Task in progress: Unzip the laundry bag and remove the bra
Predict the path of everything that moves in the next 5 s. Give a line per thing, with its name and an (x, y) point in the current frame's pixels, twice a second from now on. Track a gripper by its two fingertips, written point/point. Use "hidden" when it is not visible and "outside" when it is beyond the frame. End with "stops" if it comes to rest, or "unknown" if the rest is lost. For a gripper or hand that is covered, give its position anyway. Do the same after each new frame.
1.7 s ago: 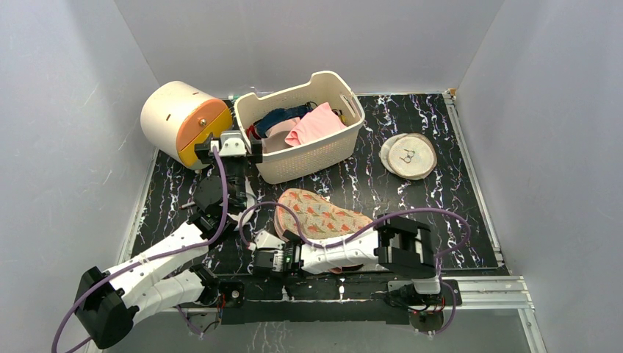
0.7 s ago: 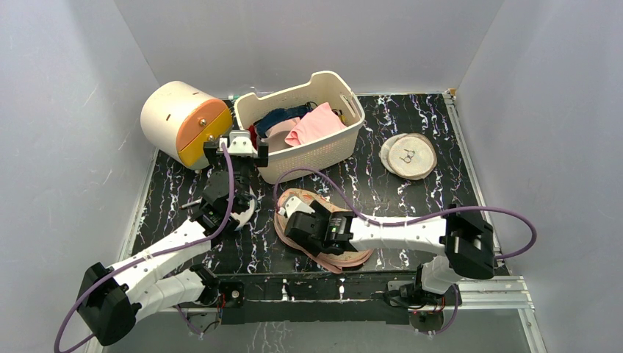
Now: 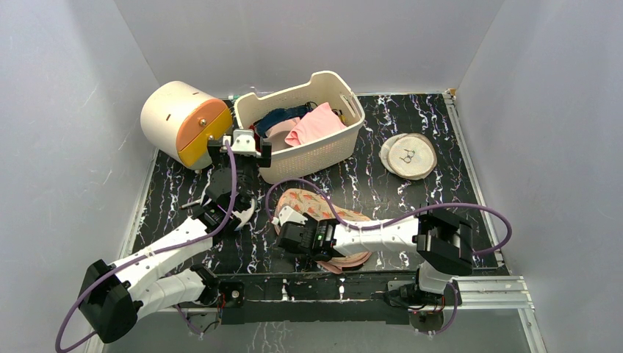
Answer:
peach floral laundry bag: (323, 229) (323, 229) (325, 227) (335, 220) (344, 214) (352, 212) (357, 211) stops
black bra: hidden hidden (318, 229) (322, 226) (329, 223) (334, 220) stops
robot's left gripper: (226, 134)/(260, 136) (228, 135)/(261, 137) (229, 135)/(262, 137) (231, 135)/(264, 137) (233, 135)/(266, 138) (235, 135)/(268, 138) (236, 136)/(269, 138) (244, 134)/(276, 139) (269, 156)/(297, 164) (305, 225)/(327, 230) (316, 229)/(326, 229)
robot's right gripper: (314, 242)/(320, 235) (317, 232)/(317, 232) (329, 211)/(329, 211) (351, 199)/(351, 199) (371, 194)/(371, 194) (385, 191)/(385, 191) (397, 180)/(412, 188) (362, 188)/(383, 191) (347, 202)/(370, 199) (353, 192)/(378, 188) (355, 191)/(379, 186)

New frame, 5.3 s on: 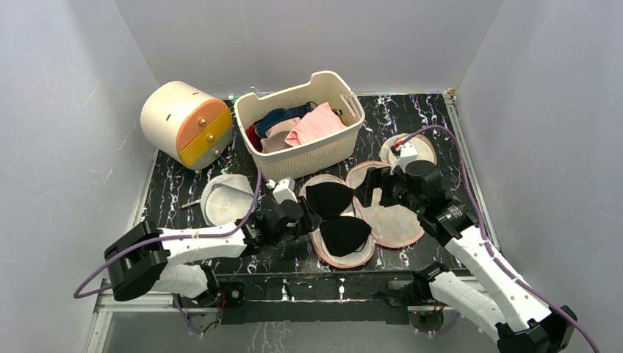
black bra: (337, 218) (337, 218) (337, 218) (338, 218) (340, 218) (341, 216) (339, 211) (317, 195) (317, 151) (309, 116) (291, 112)
robot's left gripper: (315, 220)/(321, 219) (319, 231)/(324, 230) (322, 233)/(326, 232) (325, 228)/(328, 227) (326, 229)/(329, 227) (331, 228)/(333, 227) (335, 217)/(335, 217) (327, 193)/(327, 193) (316, 157)/(316, 157) (316, 96)/(316, 96) (299, 89)/(299, 89)
robot's right gripper: (354, 191)/(379, 186) (354, 191)/(378, 187) (354, 191)/(378, 187) (353, 192)/(378, 187) (353, 192)/(378, 187) (353, 193)/(378, 188) (354, 192)/(379, 187) (371, 182)/(398, 179) stops

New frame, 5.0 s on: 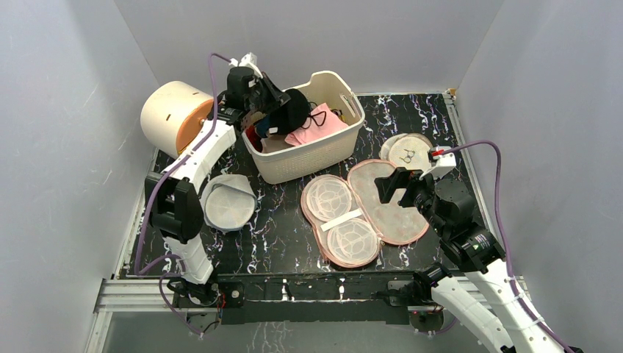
peach floral laundry bag: (364, 213) (364, 213) (364, 213) (364, 213) (364, 213) (364, 213) (364, 213) (359, 215) (355, 214) (353, 209) (376, 197)
robot's left gripper: (290, 97)/(290, 97) (259, 116)/(271, 110) (242, 106)/(267, 103) (274, 131)/(299, 144) (281, 132)/(305, 146) (285, 132)/(309, 149) stops
robot's right gripper: (376, 179)/(403, 178) (376, 179)/(403, 178) (371, 180)/(398, 180) (363, 186)/(390, 186) (390, 179)/(413, 190) (414, 170)/(432, 188) (399, 178)/(415, 192) (391, 188)/(401, 196) (391, 190)/(391, 190) (396, 180)/(396, 180) (401, 171)/(401, 171)

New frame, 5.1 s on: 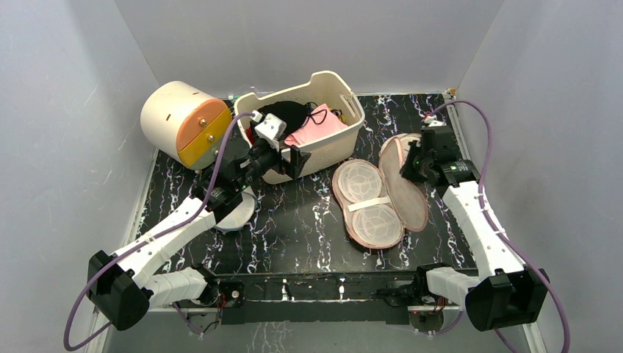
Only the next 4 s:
peach floral laundry bag: (381, 195) (368, 202) (362, 205) stops
robot's left gripper: (286, 135)/(310, 153) (286, 135)/(310, 153) (286, 135)/(311, 153) (286, 136)/(311, 153) (285, 135)/(310, 153) (251, 129)/(279, 136) (188, 114)/(225, 113) (161, 120)/(201, 119) unknown
robot's right gripper: (401, 172)/(401, 172) (352, 197)/(352, 197) (341, 209)/(341, 209) (328, 207)/(340, 208) (327, 198)/(351, 197) (380, 156)/(406, 159) (409, 132)/(440, 133) (416, 125)/(450, 126) unknown

